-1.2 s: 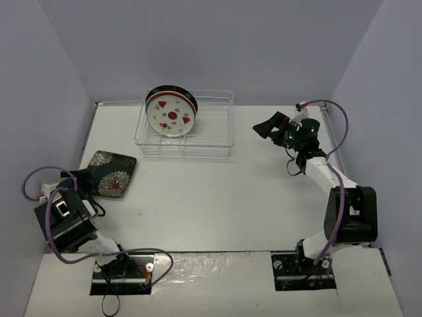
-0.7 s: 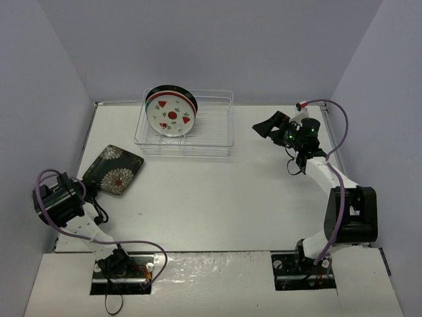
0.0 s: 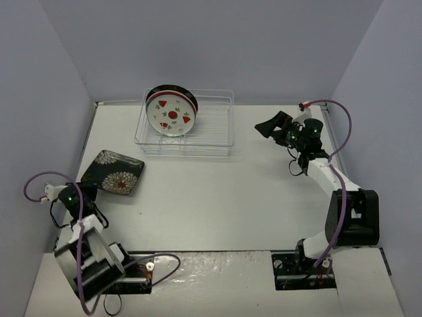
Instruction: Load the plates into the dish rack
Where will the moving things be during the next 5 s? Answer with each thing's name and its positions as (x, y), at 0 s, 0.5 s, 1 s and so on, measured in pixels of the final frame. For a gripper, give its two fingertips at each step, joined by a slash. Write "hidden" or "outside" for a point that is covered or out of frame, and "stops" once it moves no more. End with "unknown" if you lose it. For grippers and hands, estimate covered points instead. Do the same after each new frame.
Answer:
black square floral plate: (113, 172) (103, 163) (89, 135) (121, 114) (152, 108) (164, 110) (153, 112) (158, 111) (165, 111) stops
robot's left gripper: (89, 182)/(90, 180) (77, 169)/(77, 167) (49, 131)/(50, 130) (94, 90)/(96, 90) (139, 88)/(141, 88) (156, 84)/(157, 85) (157, 90)/(158, 92) (166, 98)/(166, 100) (176, 103)/(176, 105) stops
robot's right gripper: (255, 126)/(269, 133) (262, 125)/(276, 132) (265, 125)/(278, 132) (264, 126)/(278, 132) (218, 136)/(232, 127) (203, 136)/(216, 126) (224, 131)/(241, 123) (230, 130)/(247, 124) (234, 130)/(251, 125) stops

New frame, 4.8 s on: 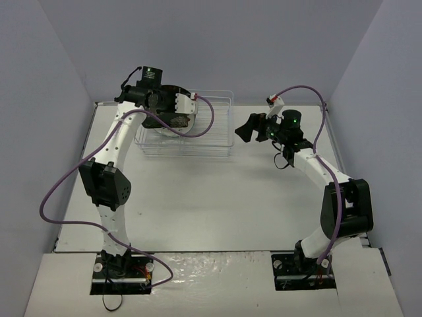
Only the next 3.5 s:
black square floral plate: (166, 113) (168, 113) (169, 116) (169, 120) stops
robot's left gripper: (176, 103)/(176, 105) (178, 101)/(177, 103) (178, 107)/(178, 109) (180, 113)/(179, 114) (179, 99)/(179, 113) (176, 81)/(181, 106) (106, 54)/(137, 60) (85, 159)/(106, 145)
robot's right gripper: (236, 130)/(253, 127) (236, 131)/(252, 127) (237, 130)/(253, 127) (239, 133)/(255, 130) (240, 132)/(256, 130) (242, 130)/(259, 129) (268, 125)/(287, 133) (292, 135)/(312, 149)

